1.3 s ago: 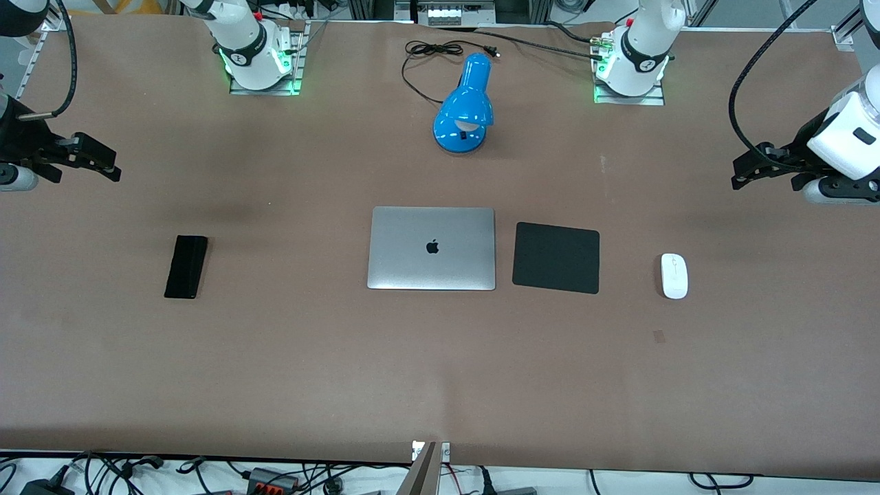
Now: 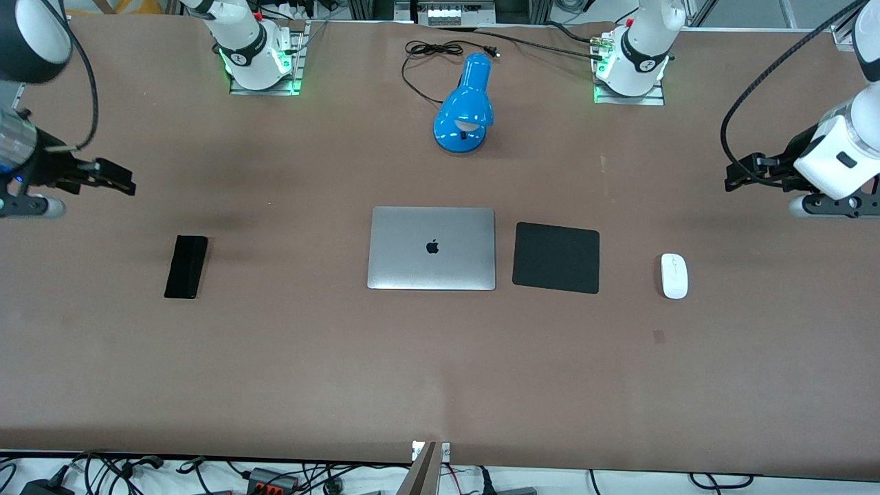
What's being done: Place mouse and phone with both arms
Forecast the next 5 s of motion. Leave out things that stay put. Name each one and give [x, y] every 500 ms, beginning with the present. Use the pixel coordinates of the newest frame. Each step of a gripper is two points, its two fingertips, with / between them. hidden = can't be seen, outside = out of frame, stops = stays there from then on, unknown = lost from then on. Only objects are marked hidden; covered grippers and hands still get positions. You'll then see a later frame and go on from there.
white computer mouse: [674, 275] [674, 275] [674, 275] [674, 275] [675, 278] [676, 280] [702, 274] [735, 252] [674, 236] [622, 246] [592, 262]
robot's left gripper: [728, 187]/[781, 187] [699, 244]/[744, 243] [671, 276]/[710, 276] [664, 274]/[700, 276] [656, 275]/[690, 278] [662, 281]/[686, 282] [685, 275]/[711, 277] [716, 250]/[746, 255] [659, 232]/[690, 239] [606, 245]/[633, 252] [579, 260]/[603, 265]
robot's right gripper: [81, 190]/[131, 191] [112, 222]/[157, 224] [138, 243]/[177, 246] [159, 261]/[195, 266] [163, 260]/[198, 265] [162, 267]/[197, 272] [163, 272]/[198, 276] [163, 270]/[199, 275] [168, 267]/[203, 271] stops

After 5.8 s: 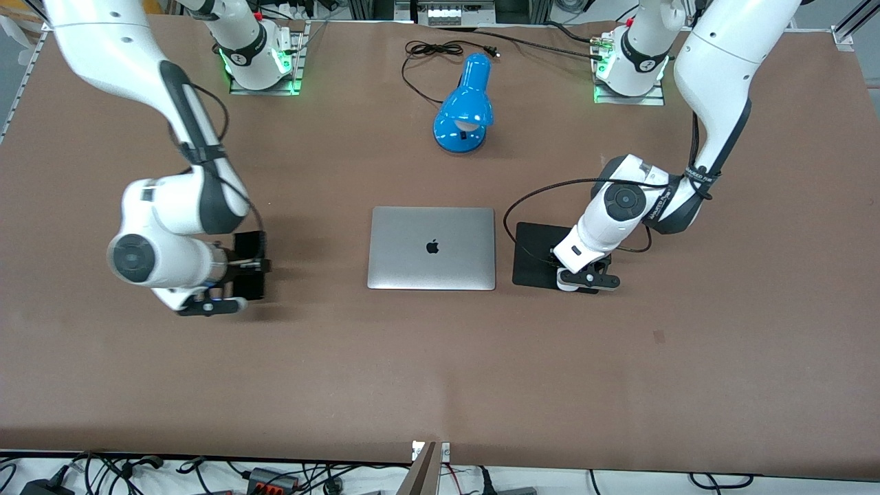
black phone: [249, 265] [288, 259] [327, 253] [337, 252] stops
robot's left gripper: [556, 268]/[579, 270] [549, 269]/[581, 272] [590, 278]/[633, 281] [663, 234]/[718, 239] [714, 206]/[765, 208] [724, 188]/[778, 192] [694, 176]/[748, 179] [693, 175]/[746, 178] [694, 151]/[747, 154] [703, 148]/[759, 149] [719, 184]/[771, 180]
robot's right gripper: [233, 269]/[263, 267] [299, 262]/[328, 262] [317, 256]/[345, 258] [322, 254]/[350, 255] [317, 256]/[352, 259] [281, 269]/[322, 269] [203, 274]/[250, 275] [82, 261]/[132, 261] [41, 231]/[98, 230] [50, 191]/[107, 190] [61, 174]/[117, 172]

